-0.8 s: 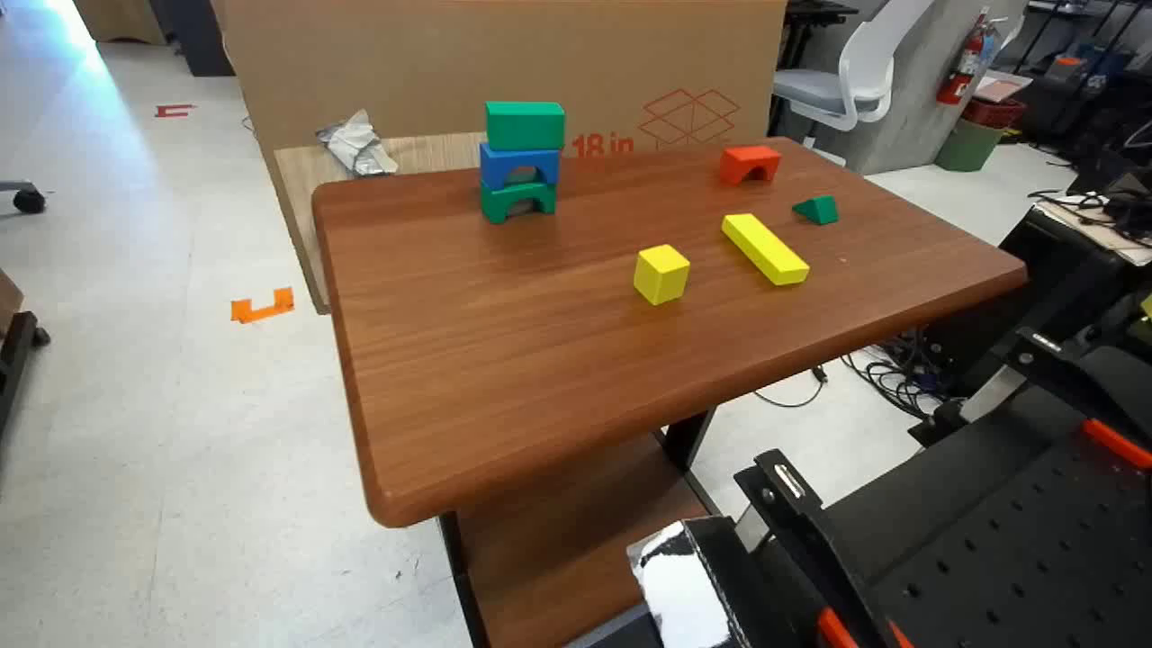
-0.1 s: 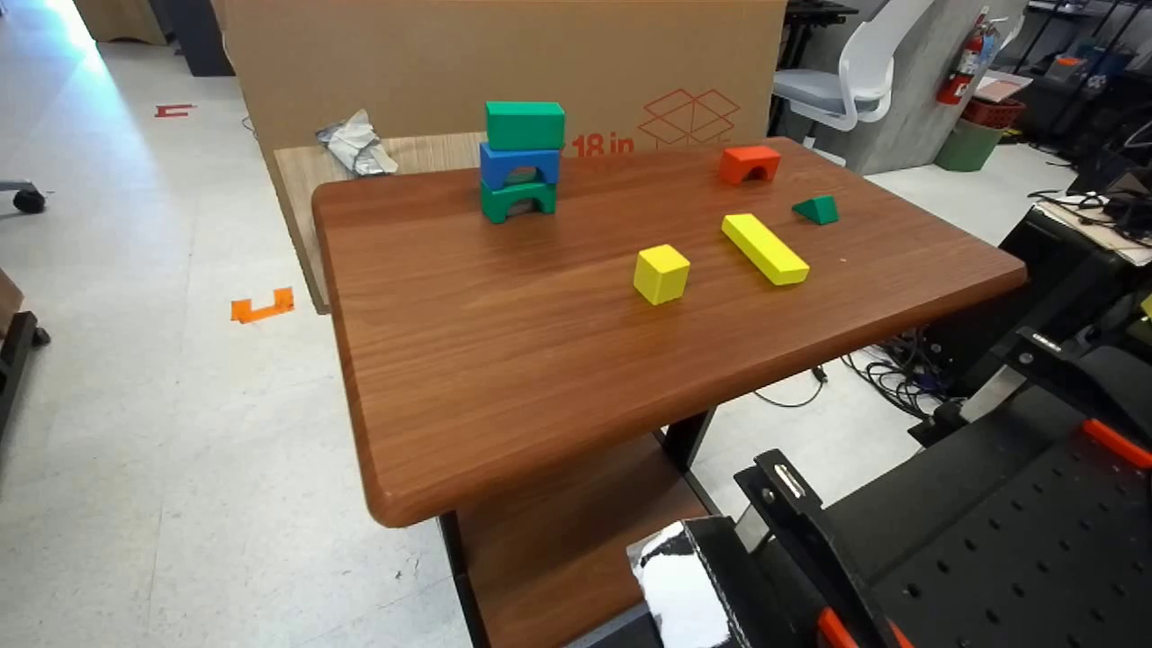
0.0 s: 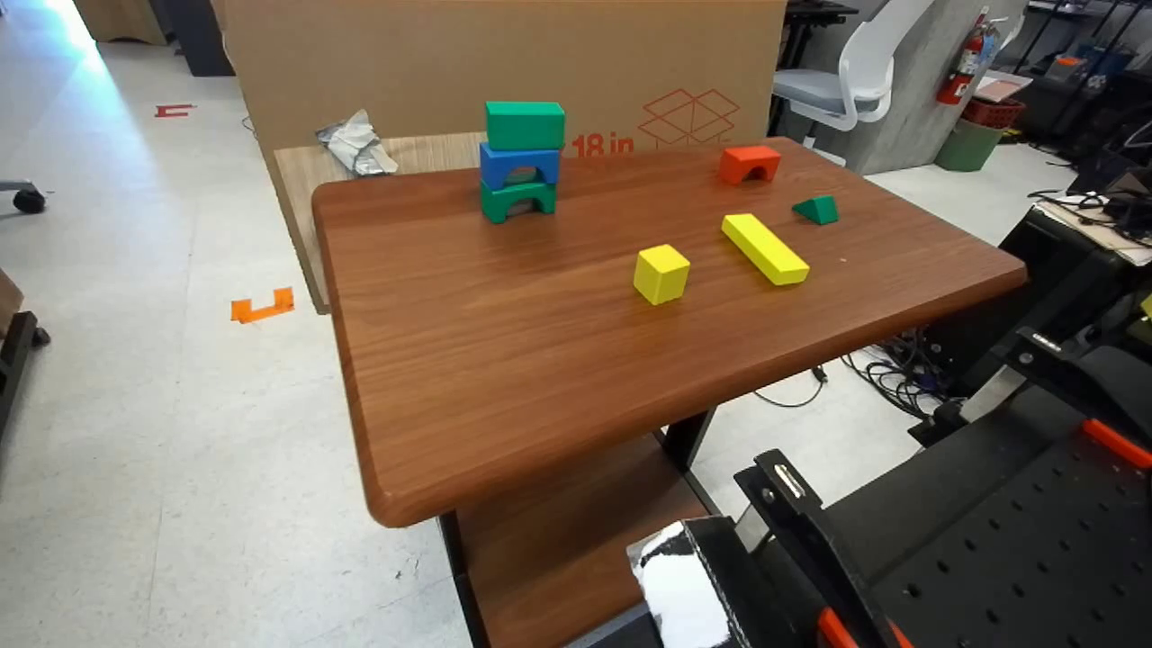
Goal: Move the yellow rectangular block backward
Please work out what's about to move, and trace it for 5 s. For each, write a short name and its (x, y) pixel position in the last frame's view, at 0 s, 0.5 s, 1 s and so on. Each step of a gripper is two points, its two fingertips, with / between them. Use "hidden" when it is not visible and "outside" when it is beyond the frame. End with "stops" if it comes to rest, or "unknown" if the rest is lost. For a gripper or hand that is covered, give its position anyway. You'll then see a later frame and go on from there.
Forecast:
yellow rectangular block: (765, 248) (765, 248) (765, 248) (765, 248) (765, 248) (765, 248) (765, 248) (765, 248) (765, 248) (761, 248) (752, 218)
gripper: outside outside outside (1080, 17)/outside (966, 125)/(865, 102) (898, 180)/(800, 166) (865, 203)/(771, 201) (827, 224)/(735, 230) (811, 240)/(721, 248) (774, 253)/(725, 259) (761, 237)/(730, 240)

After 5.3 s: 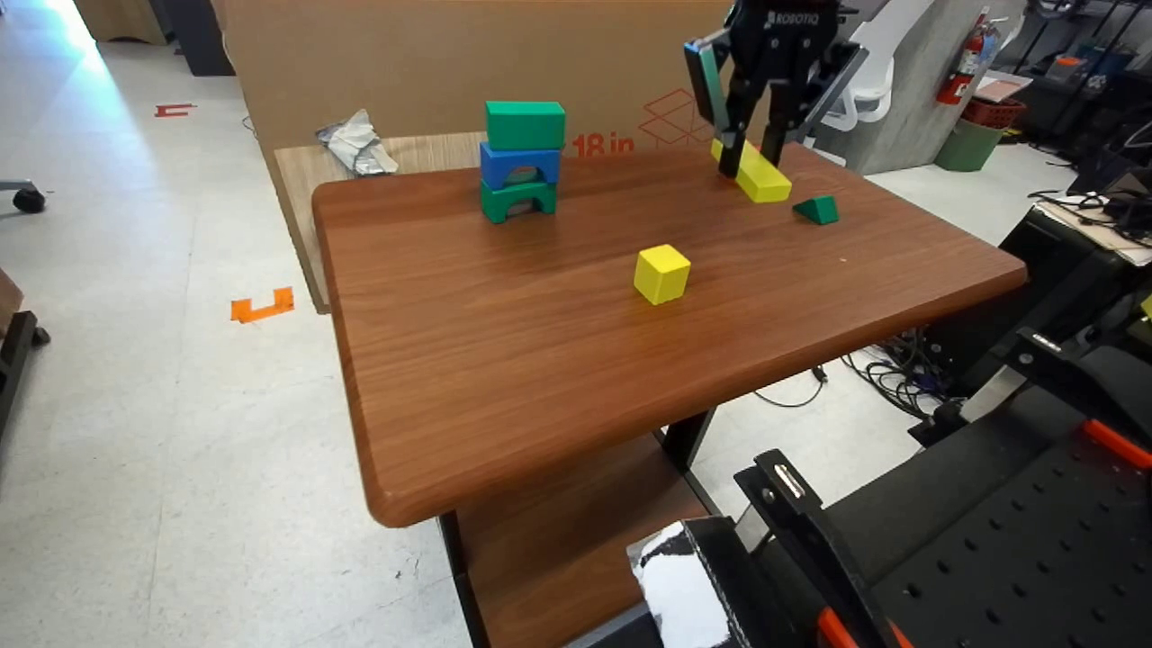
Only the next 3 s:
yellow rectangular block: (751, 169) (735, 104) (710, 132) (690, 168) (682, 180) stops
gripper: (762, 173)/(729, 176) (749, 96)/(718, 97) (718, 139)/(690, 143) (700, 173)/(674, 179) (697, 179)/(664, 186) (732, 104)/(659, 116) outside

